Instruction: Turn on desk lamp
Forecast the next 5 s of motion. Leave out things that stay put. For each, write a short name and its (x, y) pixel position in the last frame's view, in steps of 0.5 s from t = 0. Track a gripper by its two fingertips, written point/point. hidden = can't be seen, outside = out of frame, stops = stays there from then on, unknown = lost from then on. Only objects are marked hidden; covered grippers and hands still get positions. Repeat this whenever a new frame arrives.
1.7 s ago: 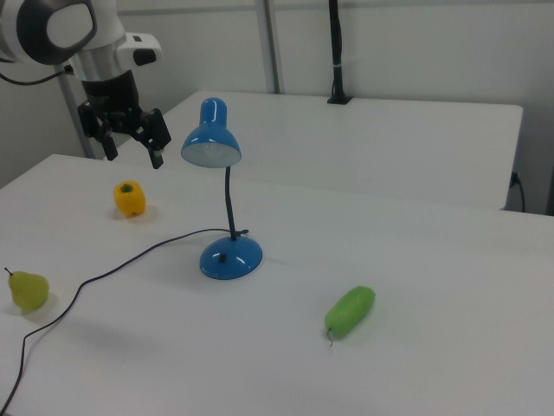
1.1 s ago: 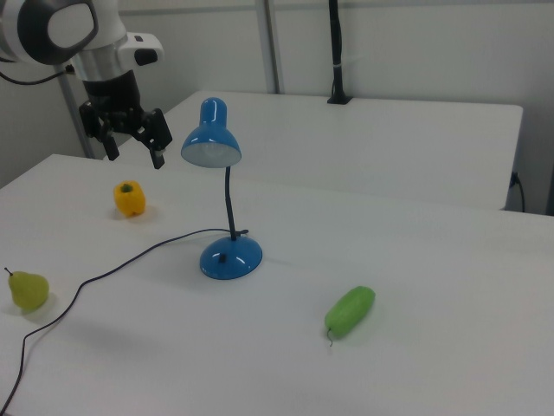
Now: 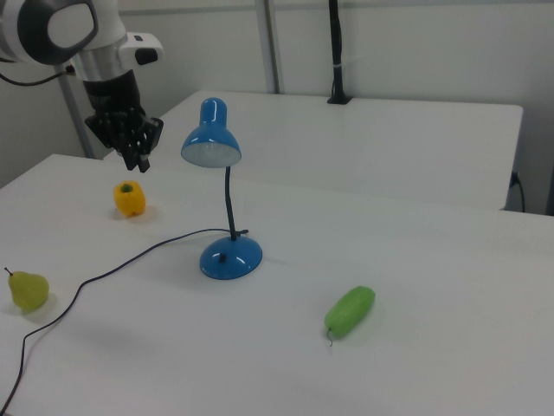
gripper: (146, 170)/(134, 168) (136, 174)/(136, 174) (135, 208)/(135, 208) (146, 249)/(146, 249) (167, 274)/(167, 274) (186, 273)/(185, 273) (207, 266)/(207, 266) (224, 255)/(223, 255) (231, 252)/(231, 252) (230, 249)/(230, 249) (222, 248)/(222, 248)

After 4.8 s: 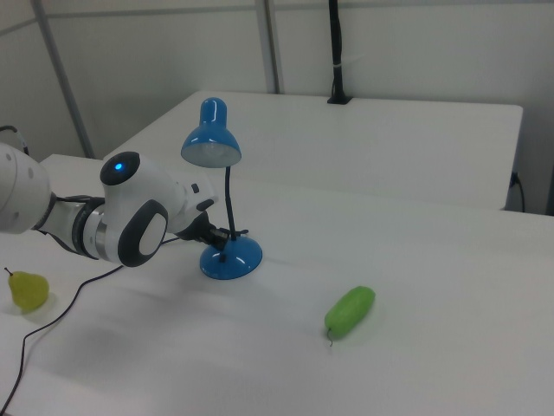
gripper: (222, 247)/(222, 247) (222, 249)/(222, 249) (222, 250)/(222, 250) (222, 251)/(222, 251) (222, 251)/(222, 251) (222, 251)/(222, 251) (222, 251)/(222, 251) (223, 251)/(222, 251) (223, 253)/(222, 253) (211, 259)/(211, 259) (184, 273)/(181, 272)

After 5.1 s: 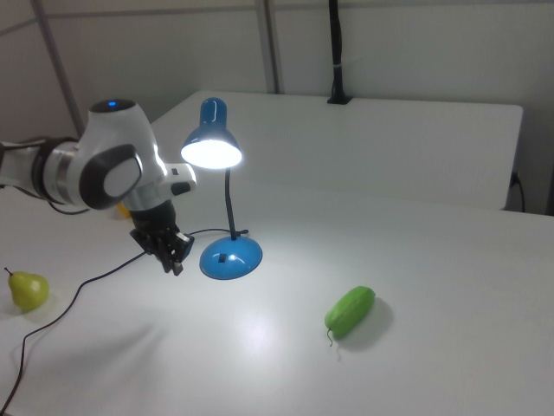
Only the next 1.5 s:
gripper: (179, 272)/(171, 270) (158, 228)/(123, 218) (132, 181)/(99, 170) (148, 169)/(108, 161)

